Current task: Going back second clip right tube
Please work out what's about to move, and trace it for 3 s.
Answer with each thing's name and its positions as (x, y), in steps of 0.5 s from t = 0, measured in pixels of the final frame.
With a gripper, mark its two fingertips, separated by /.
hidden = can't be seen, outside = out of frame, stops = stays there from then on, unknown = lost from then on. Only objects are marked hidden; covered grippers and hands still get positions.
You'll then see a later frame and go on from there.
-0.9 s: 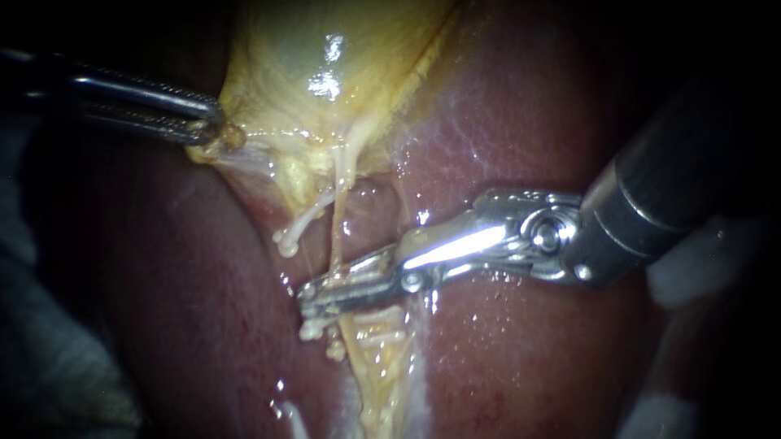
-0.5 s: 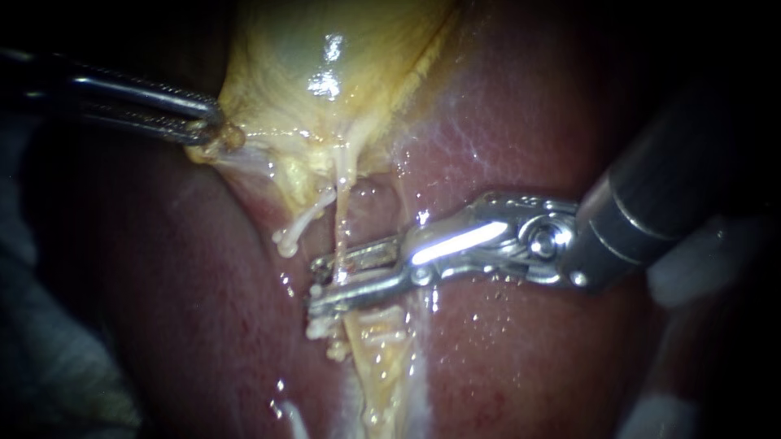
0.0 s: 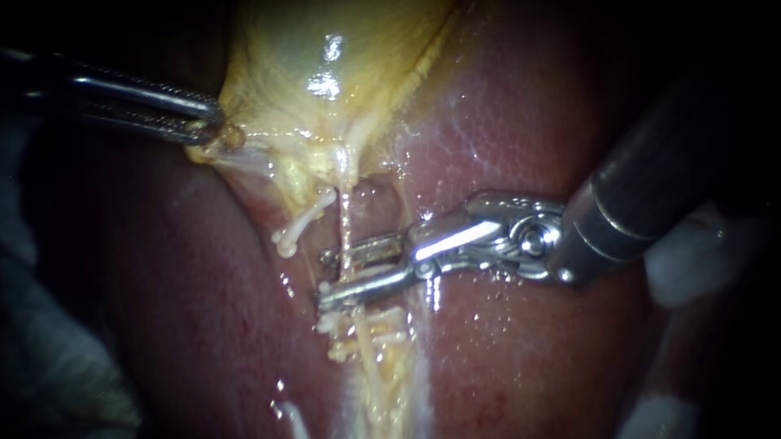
white surgical clip: (354, 302) (357, 318) (355, 315) (342, 327) (352, 298) (382, 292) (376, 294)
thin tissue tube: (347, 260) (344, 274) (344, 272) (336, 279) (346, 263) (381, 255) (372, 262)
right gripper: (322, 257)/(320, 304) (317, 292)/(319, 355) (315, 293)/(327, 355) (298, 325)/(318, 391) (314, 284)/(319, 347) (374, 250)/(378, 318) (429, 218)/(433, 296)

